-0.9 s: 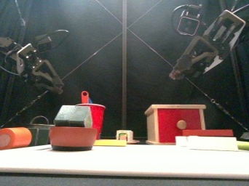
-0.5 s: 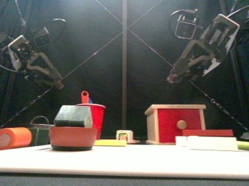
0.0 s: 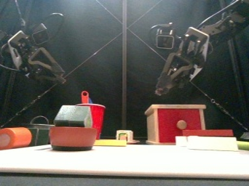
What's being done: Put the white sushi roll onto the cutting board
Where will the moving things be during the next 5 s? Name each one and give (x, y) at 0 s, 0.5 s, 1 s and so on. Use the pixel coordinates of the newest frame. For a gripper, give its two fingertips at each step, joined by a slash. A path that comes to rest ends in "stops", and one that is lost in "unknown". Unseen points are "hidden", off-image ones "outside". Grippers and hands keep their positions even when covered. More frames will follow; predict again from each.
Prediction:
white sushi roll: (125, 136) (125, 136) (125, 136) (125, 136) (125, 136) (125, 136) (125, 136) (125, 136) (124, 136) (123, 135) (121, 122)
left gripper: (65, 80)/(63, 82) (65, 80)/(63, 82) (65, 81)/(63, 83) (64, 82)/(62, 84) (62, 84)/(61, 86) (61, 86)/(59, 88) (61, 87)/(59, 89) (59, 88)/(58, 90) (59, 89)/(57, 90) stops
right gripper: (156, 92)/(159, 95) (126, 96)/(129, 101) (105, 94)/(119, 110) (109, 108)/(126, 118) (111, 119)/(130, 125) (110, 123)/(132, 127) (111, 127)/(134, 128) (113, 135)/(138, 136) (114, 137)/(135, 138) (115, 136)/(132, 137) (113, 122)/(131, 123)

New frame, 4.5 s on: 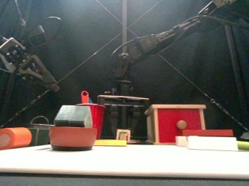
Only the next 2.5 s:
white sushi roll: (123, 135) (121, 122) (119, 109) (120, 101) (134, 111) (148, 121)
right gripper: (115, 137)/(132, 138) (113, 123)/(131, 124) (110, 108)/(130, 110) (111, 99)/(132, 102) (123, 109)/(148, 112) (134, 119)/(164, 123)

